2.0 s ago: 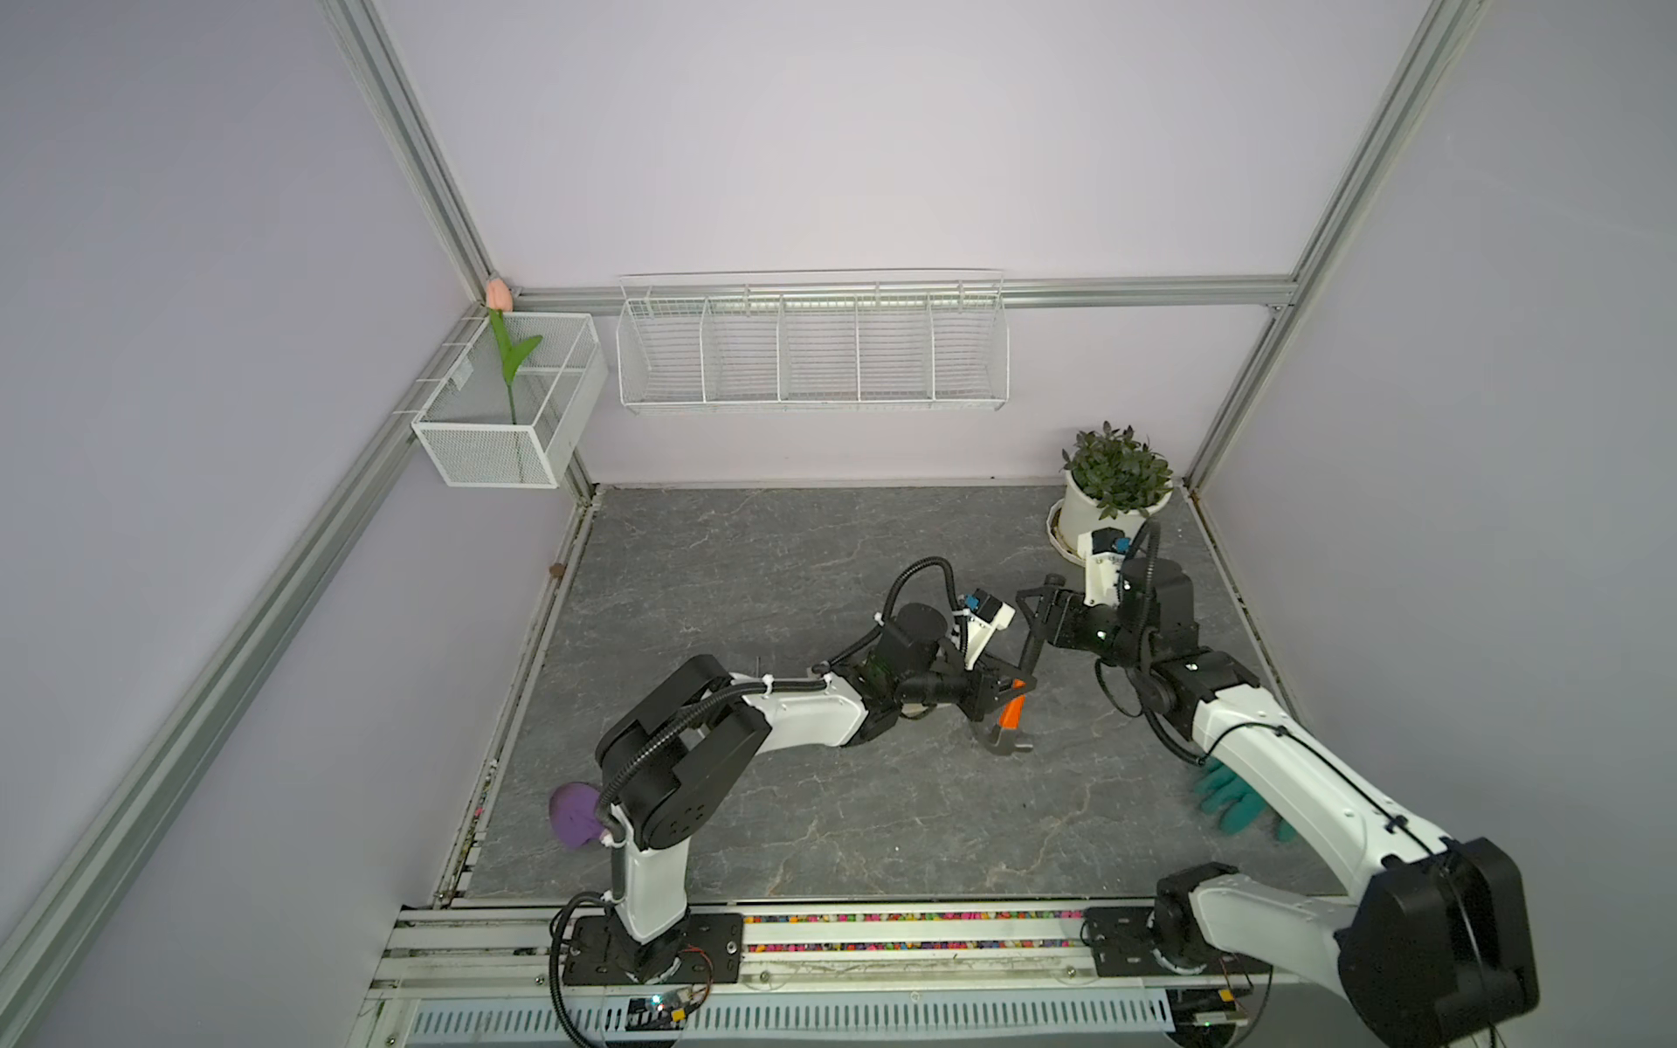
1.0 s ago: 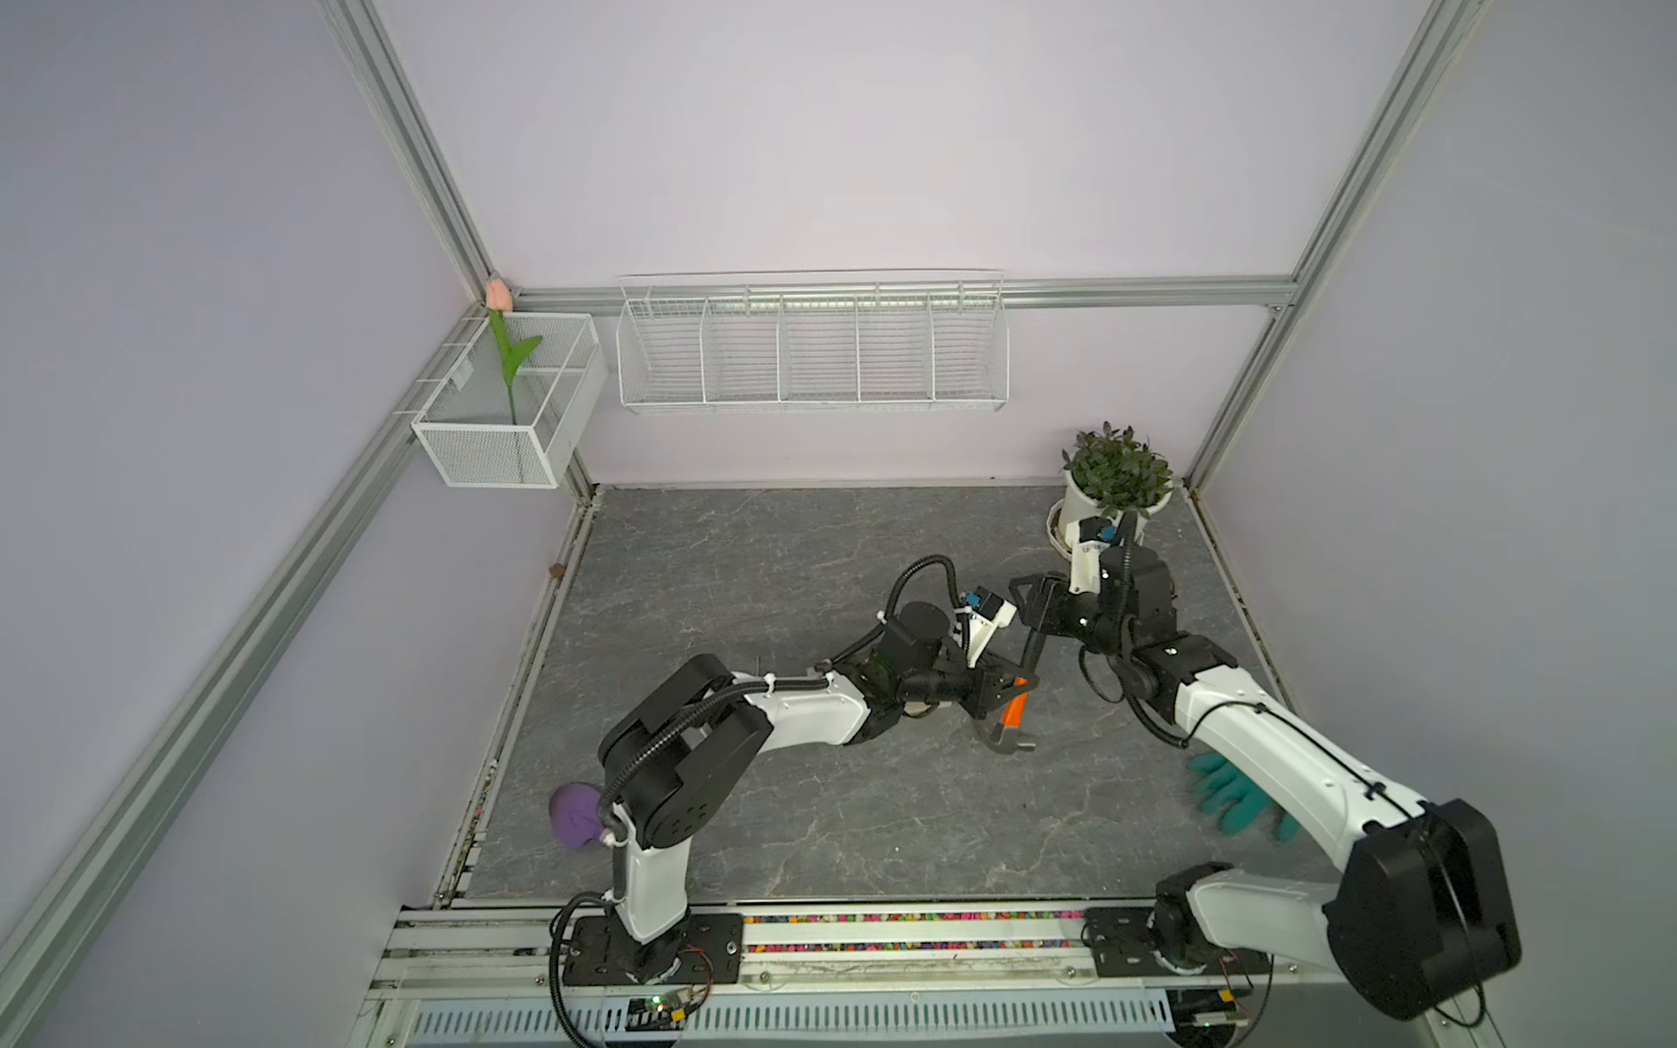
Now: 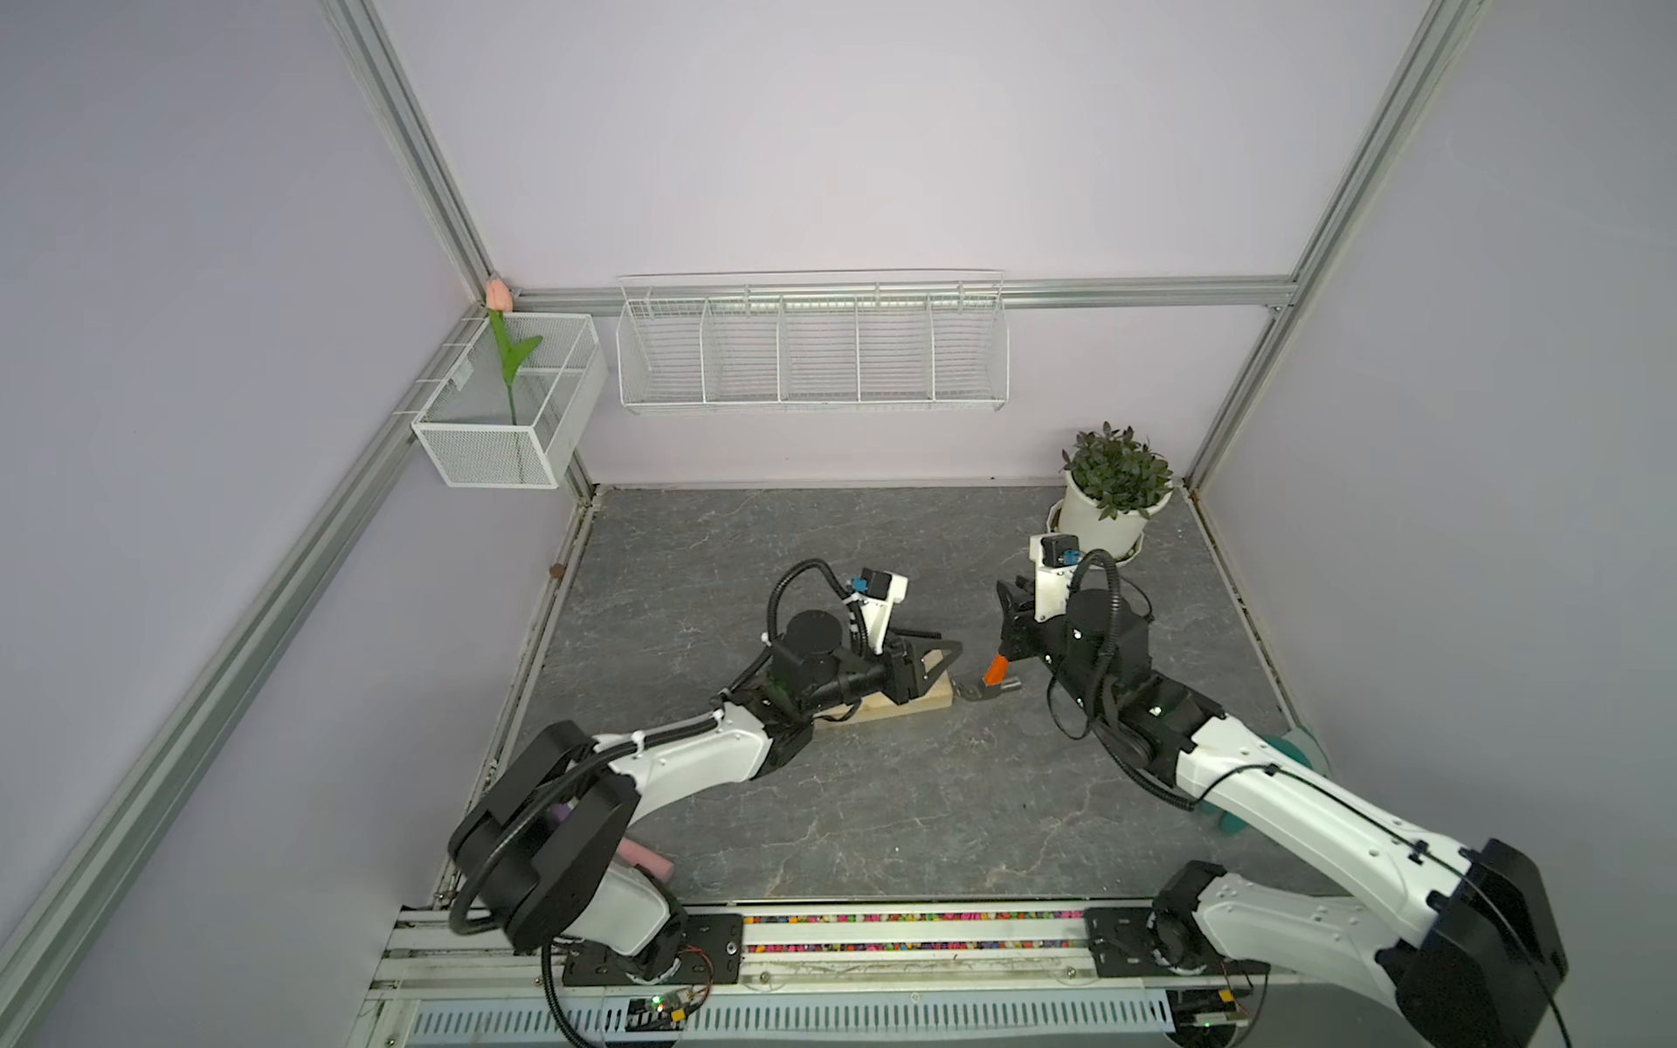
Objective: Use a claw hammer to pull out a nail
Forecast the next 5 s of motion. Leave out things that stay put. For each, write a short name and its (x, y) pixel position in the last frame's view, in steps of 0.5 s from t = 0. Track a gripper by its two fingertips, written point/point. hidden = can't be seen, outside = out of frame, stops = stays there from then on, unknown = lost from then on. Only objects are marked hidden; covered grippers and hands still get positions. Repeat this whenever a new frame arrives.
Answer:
claw hammer with orange and black handle: (1001, 652) (946, 616) hidden hidden hidden hidden (888, 629) (907, 629) (923, 627) (939, 624) (959, 629)
metal nail: hidden (857, 679) (857, 679) hidden hidden (857, 677) (857, 674) (865, 665) (875, 668) (884, 670) (901, 684)
robot's left gripper: (940, 637)/(959, 647) (786, 644)/(806, 640) (776, 693)/(796, 684) (800, 688)/(816, 680) (808, 684)/(823, 677) (810, 680)/(825, 673) (811, 679)/(825, 672) (811, 679)/(826, 672) (811, 677)/(826, 671) (804, 674)/(823, 669) (807, 664)/(831, 663)
robot's right gripper: (999, 583)/(1015, 579) (922, 545)/(940, 538) (843, 574)/(859, 564) (823, 572)/(839, 562) (816, 582)/(831, 572) (848, 566)/(865, 560) (882, 557)/(900, 555) (919, 551)/(935, 552) (968, 565)/(980, 570) (966, 552)/(980, 556) (966, 545)/(983, 547)

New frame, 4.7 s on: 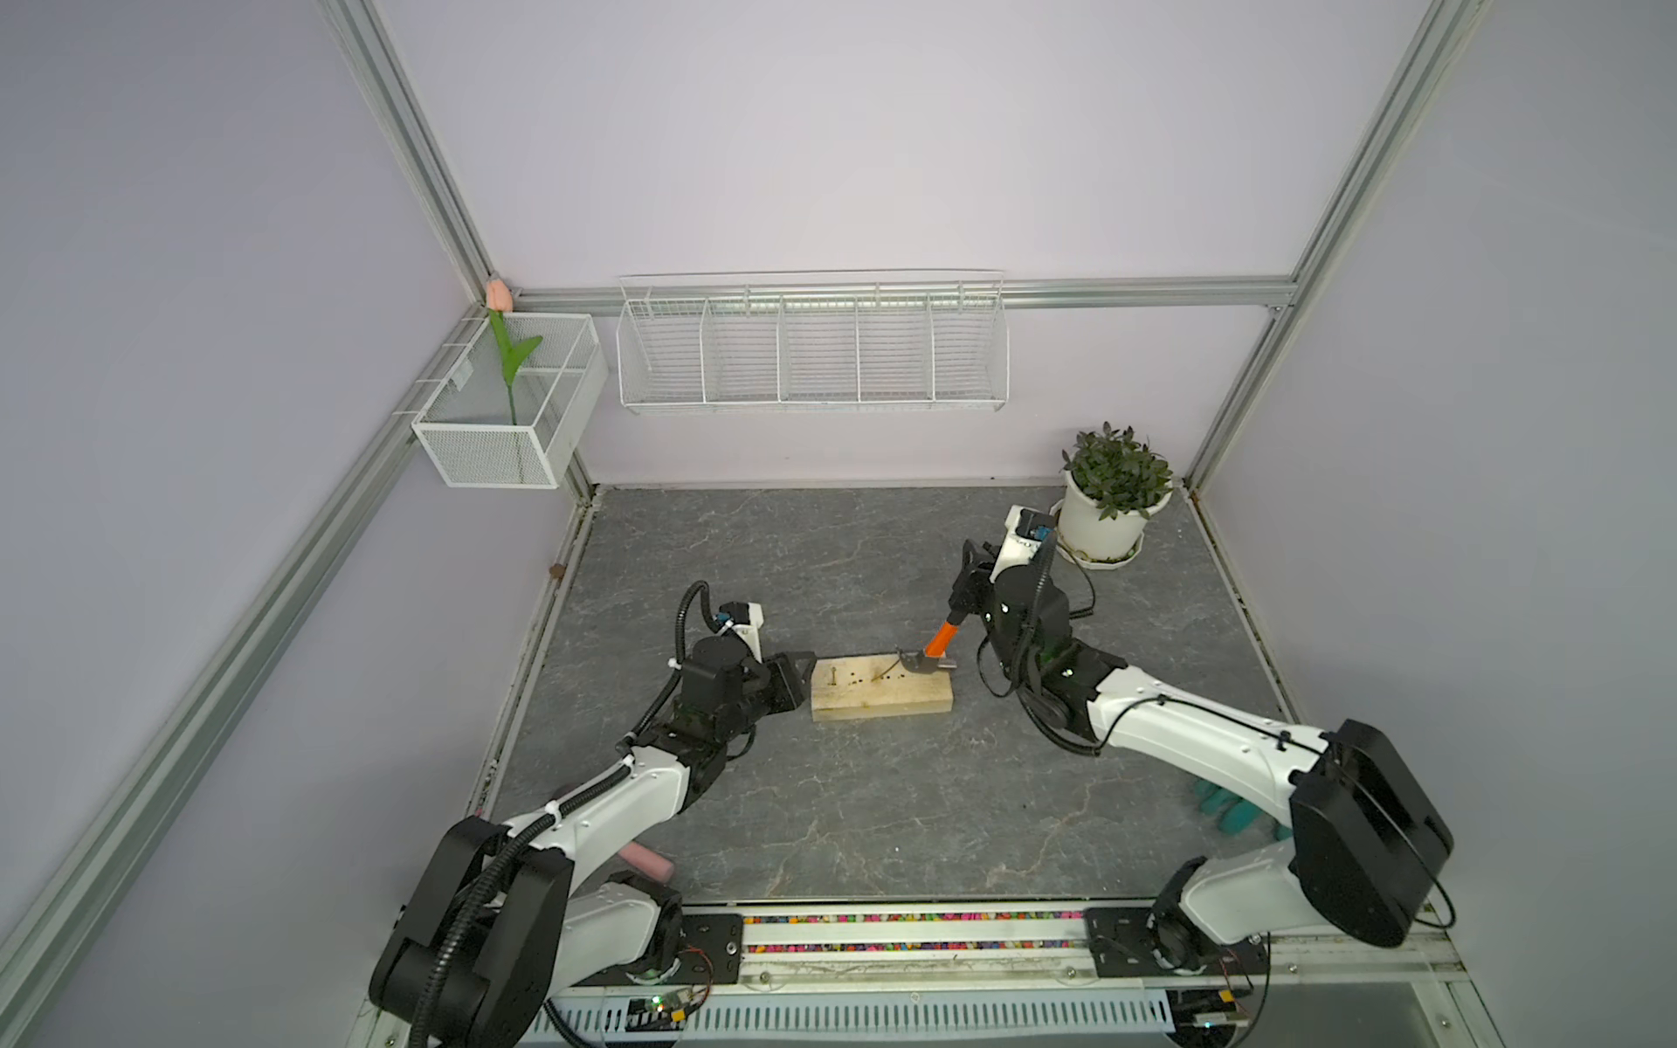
claw hammer with orange and black handle: (946, 624) (962, 635) (972, 647) (974, 650) (969, 650) (960, 650) (951, 651) (938, 651) (938, 660) (932, 643) (919, 639)
metal nail: (888, 671) (911, 690) (928, 698) (931, 698) (923, 695) (914, 696) (906, 697) (893, 692) hidden hidden hidden
robot's left gripper: (793, 663)/(814, 657) (846, 682)/(870, 689) (903, 702)/(923, 715) (915, 706)/(931, 720) (915, 713)/(929, 728) (921, 725)/(922, 726) (906, 714)/(907, 714) (893, 708)/(894, 709) (899, 689)/(900, 690) (790, 663)/(791, 663) (778, 671)/(779, 671)
robot's right gripper: (967, 542)/(982, 545) (966, 547)/(982, 548) (969, 562)/(985, 561) (970, 565)/(986, 564) (962, 563)/(978, 561) (952, 574)/(968, 571) (943, 572)/(958, 566) (926, 572)/(940, 564) (919, 594)/(932, 585) (922, 564)/(939, 558) (896, 572)/(913, 566)

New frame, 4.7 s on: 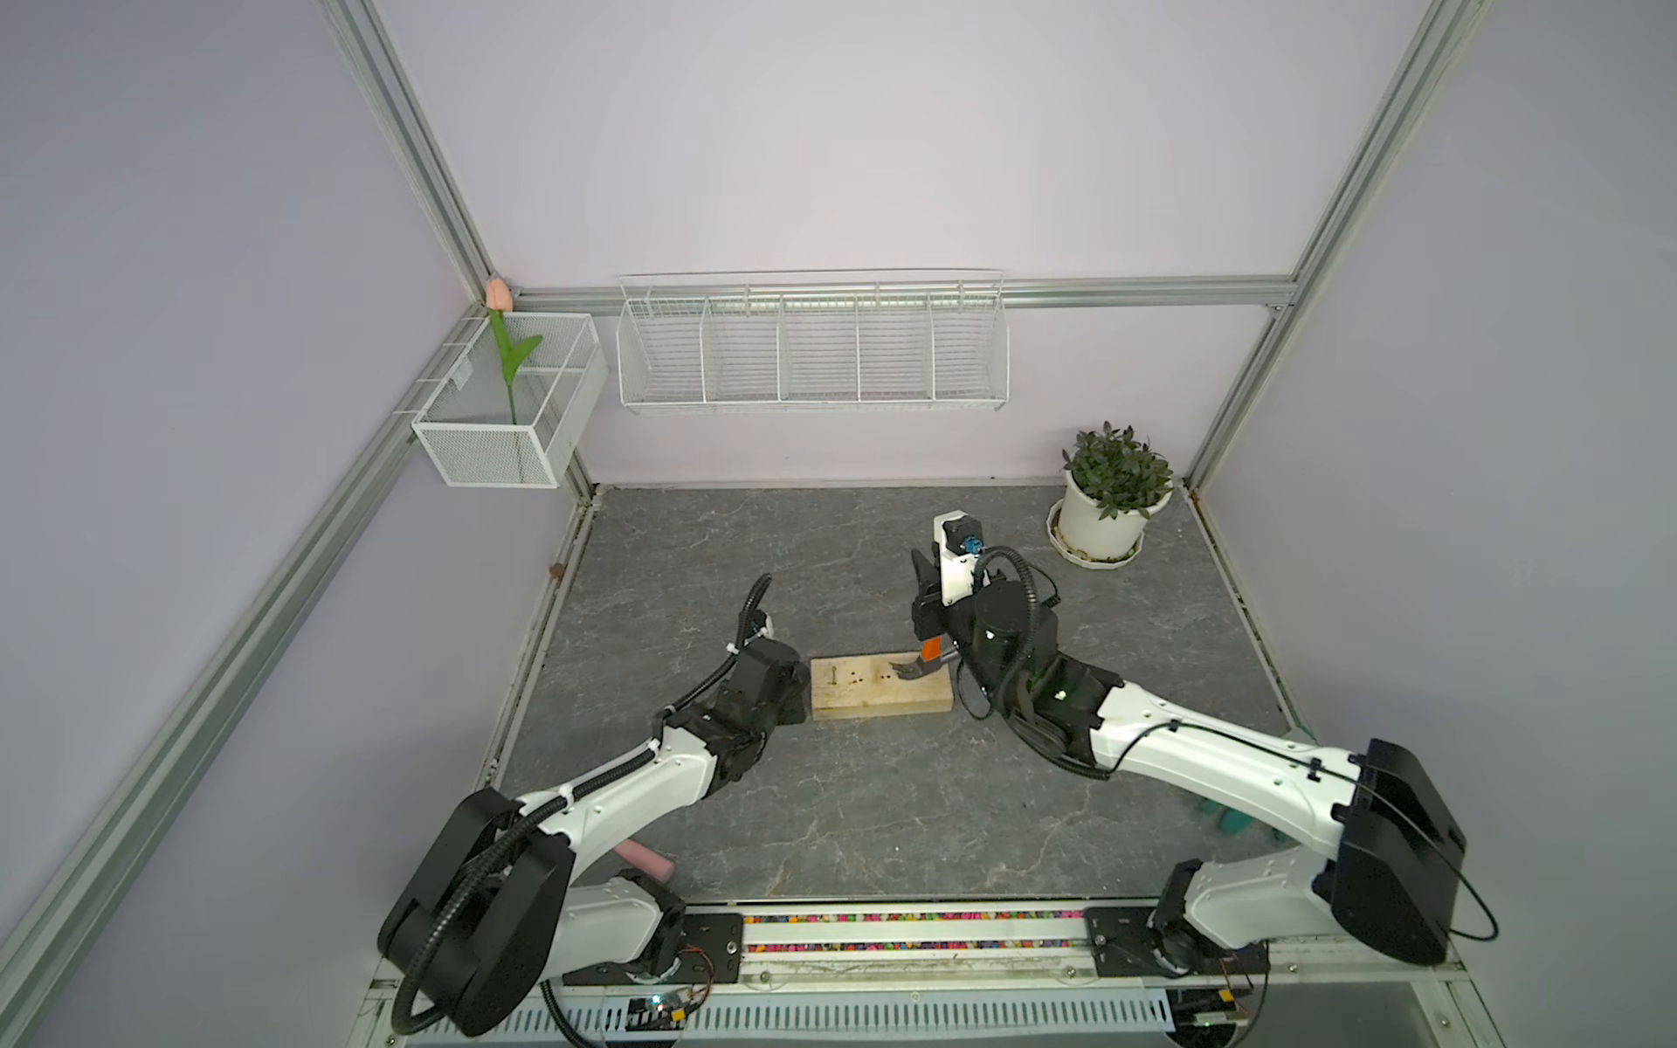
wooden block: (880, 686) (880, 686) (881, 686) (883, 686) (911, 687) (928, 692) stops
metal nail: (833, 679) (833, 679) (834, 679) (836, 679) (864, 676) (883, 676) stops
robot's left gripper: (777, 678)/(779, 678) (780, 675)/(782, 675) (777, 677)/(791, 676) (806, 668)/(813, 668) (847, 669)/(851, 668) (849, 668)/(859, 666) (849, 676)/(858, 675) (851, 687)/(859, 685) (856, 693)/(866, 691) stops
robot's right gripper: (914, 553)/(931, 547) (895, 570)/(912, 564) (897, 569)/(914, 564) (902, 569)/(920, 564) (930, 561)/(948, 557) (904, 563)/(921, 557) (884, 563)/(901, 558) (882, 565)/(899, 560) (883, 567)/(900, 563) (925, 561)/(942, 560) (937, 558)/(954, 559)

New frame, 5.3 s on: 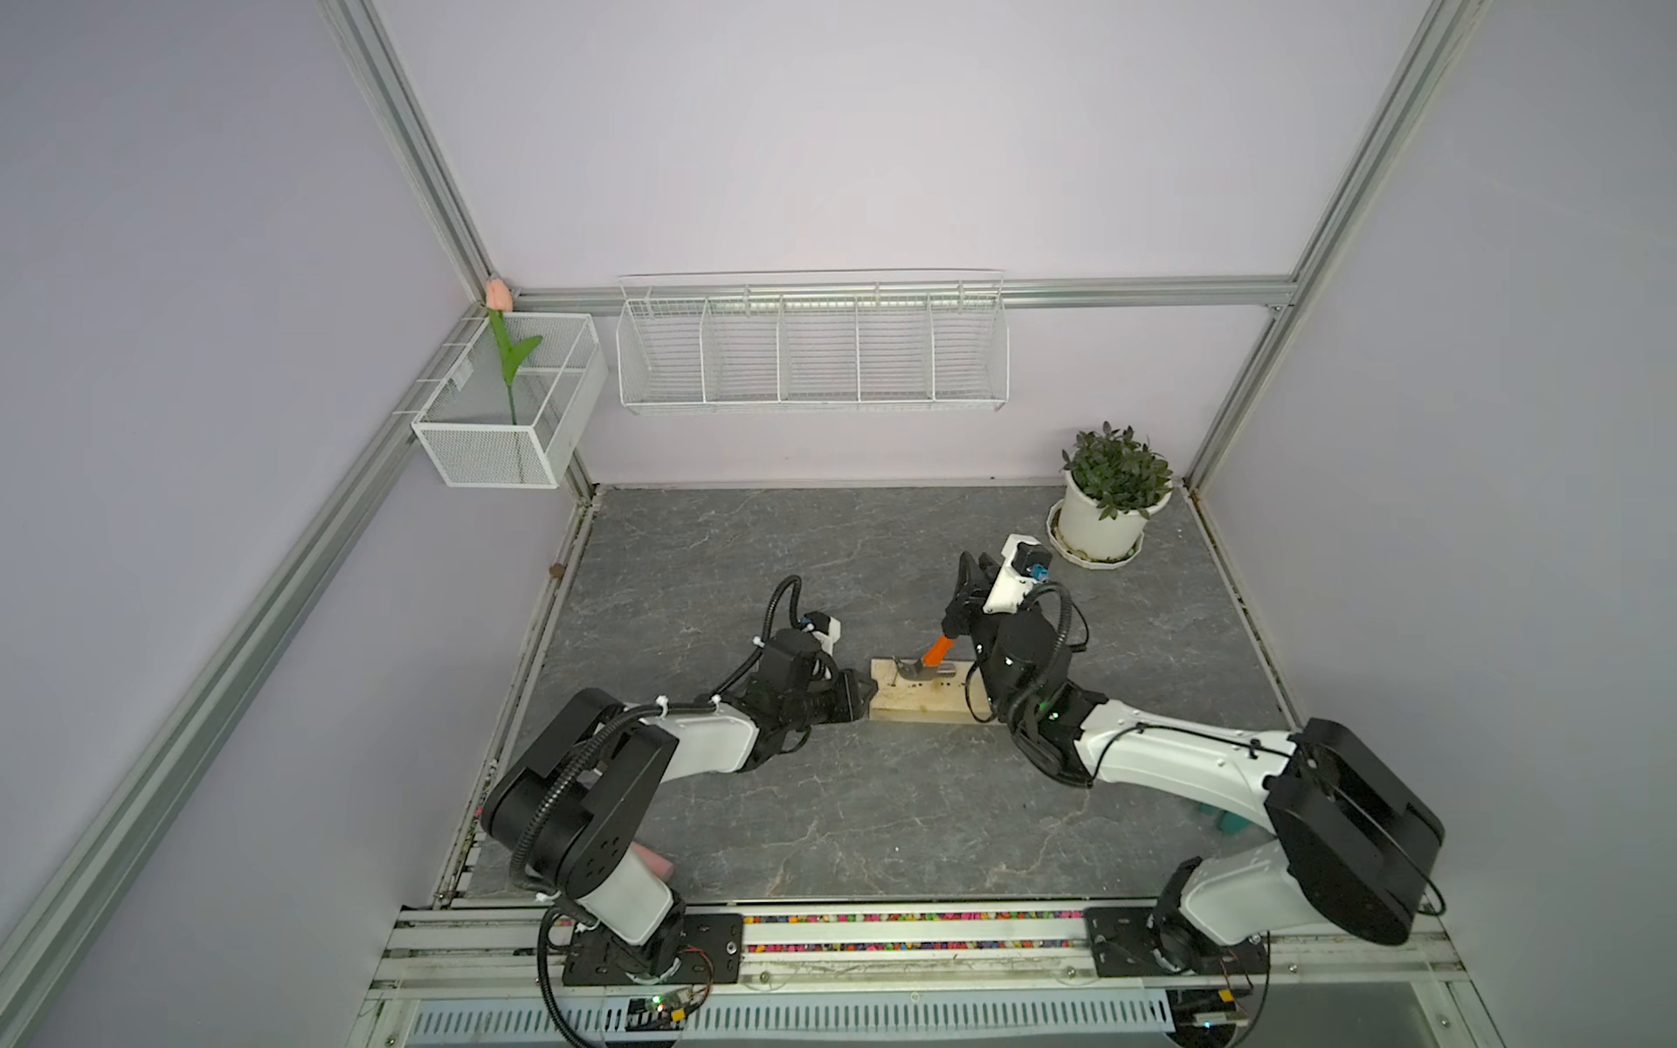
claw hammer with orange and black handle: (946, 631) (961, 633) (977, 635) (1005, 644) (1028, 661) (1034, 668) (1035, 665) (1034, 671) (1034, 682) stops
metal nail: (894, 671) (890, 667) (904, 672) (938, 688) (969, 706) (979, 714) (980, 713) (979, 703) (976, 688) (969, 678) (954, 669)
robot's left gripper: (858, 690)/(876, 688) (859, 688)/(877, 687) (852, 686)/(870, 685) (869, 673)/(888, 680) (942, 713)/(956, 732) (960, 719)/(971, 738) (970, 728)/(971, 730) (967, 718)/(968, 719) (970, 700)/(971, 701) (965, 693)/(966, 694) (961, 687)/(962, 687)
robot's right gripper: (963, 556)/(978, 559) (994, 562)/(1007, 567) (1010, 565)/(1022, 571) (1029, 558)/(1044, 562) (1050, 572)/(1066, 575) (1050, 576)/(1065, 578) (1051, 576)/(1067, 579) (1041, 591)/(1057, 590) (1036, 599)/(1052, 596) stops

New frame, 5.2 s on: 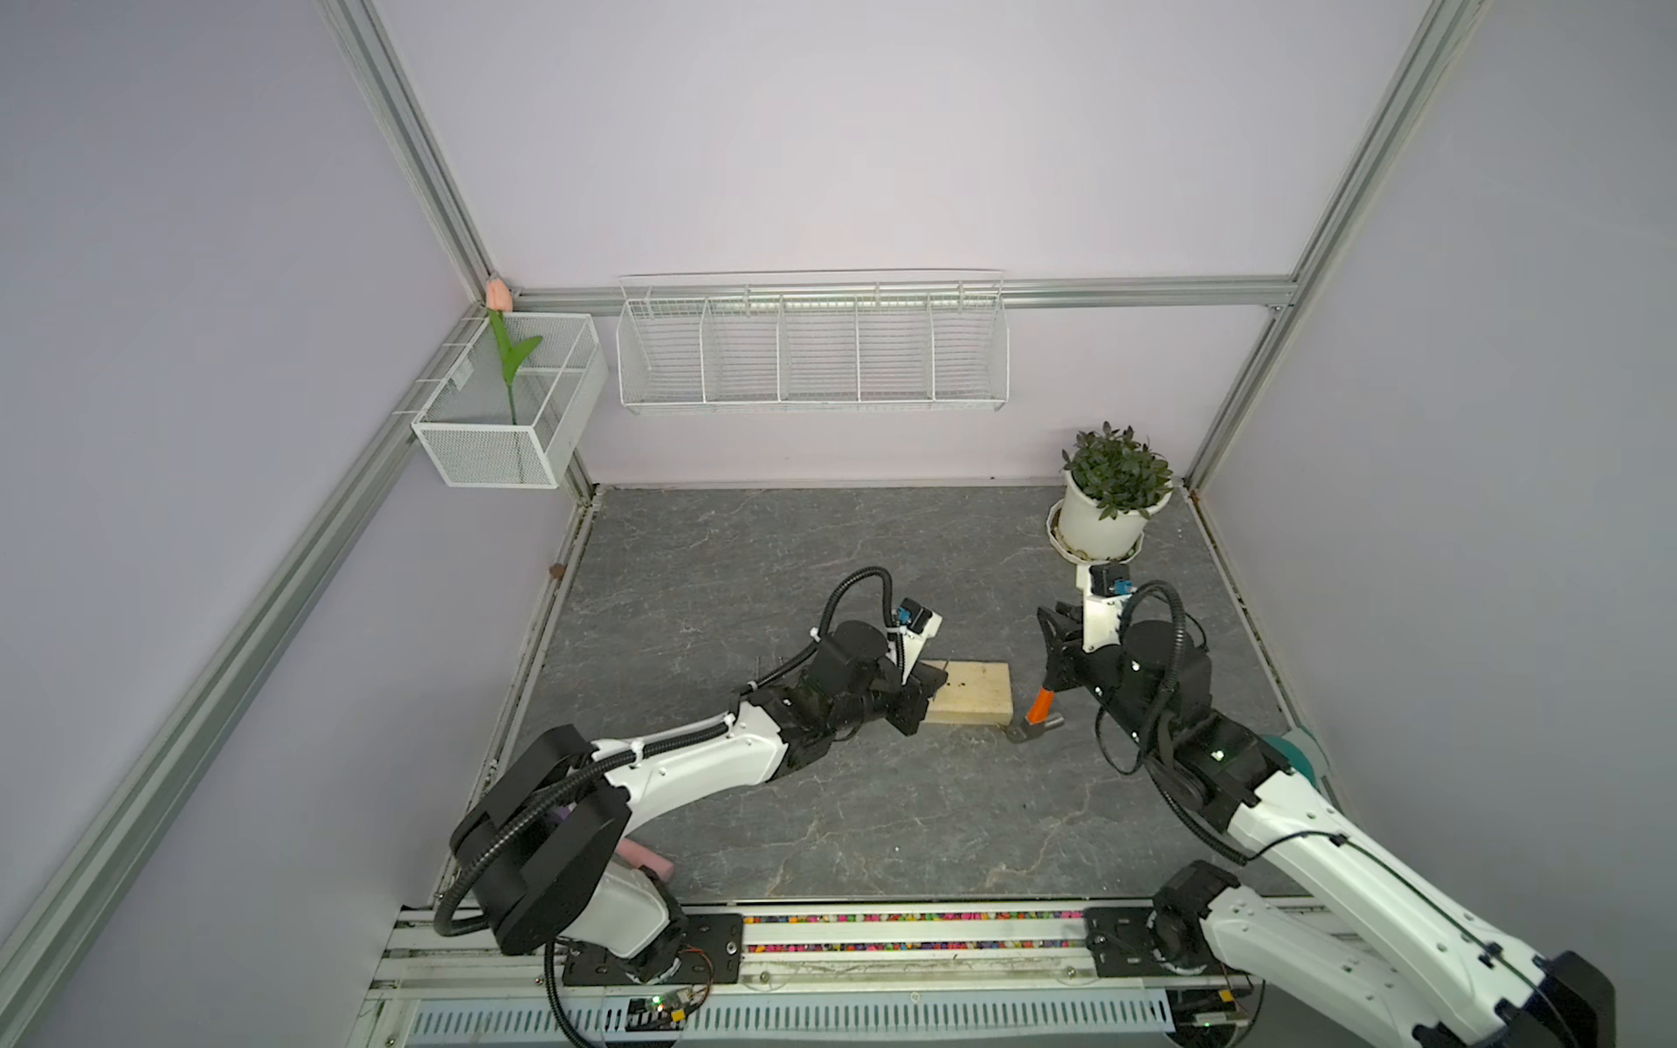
robot's left gripper: (942, 675)/(943, 676) (830, 663)/(831, 663) (809, 670)/(811, 669) (806, 675)/(817, 675) (793, 649)/(829, 646) (763, 654)/(818, 650) (749, 654)/(807, 650) (746, 652)/(804, 648) (733, 649)/(793, 643) (644, 656)/(713, 630) (599, 660)/(666, 627)
robot's right gripper: (1040, 609)/(1057, 606) (1067, 619)/(1084, 618) (1062, 623)/(1078, 622) (1062, 626)/(1078, 625) (1066, 625)/(1083, 624) (1050, 618)/(1065, 618) (1038, 643)/(1061, 644) (1040, 643)/(1055, 644) (1037, 633)/(1064, 634) (1071, 615)/(1129, 621) (1091, 632)/(1151, 635)

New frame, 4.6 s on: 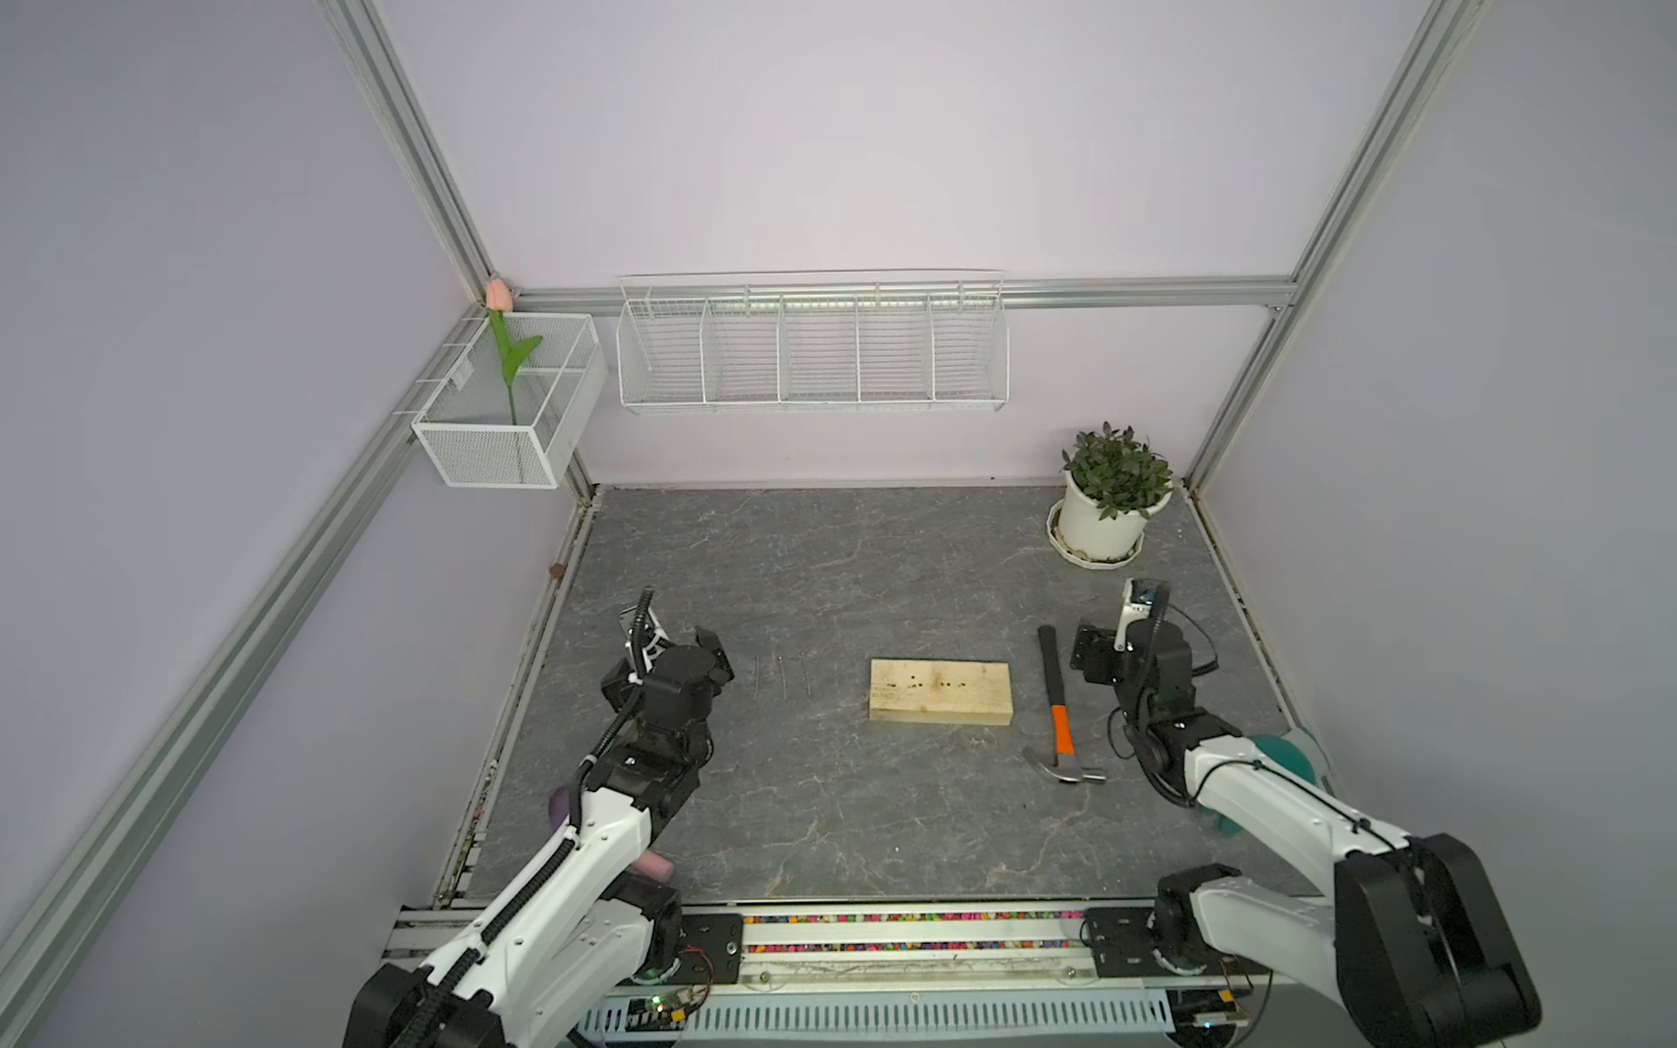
robot's left gripper: (627, 660)/(696, 631) (601, 667)/(666, 637) (616, 641)/(682, 619) (635, 618)/(701, 604) (652, 613)/(718, 607) (655, 622)/(721, 616) (654, 623)/(721, 617) (657, 629)/(722, 622) (653, 618)/(719, 611) (642, 629)/(705, 621) unknown

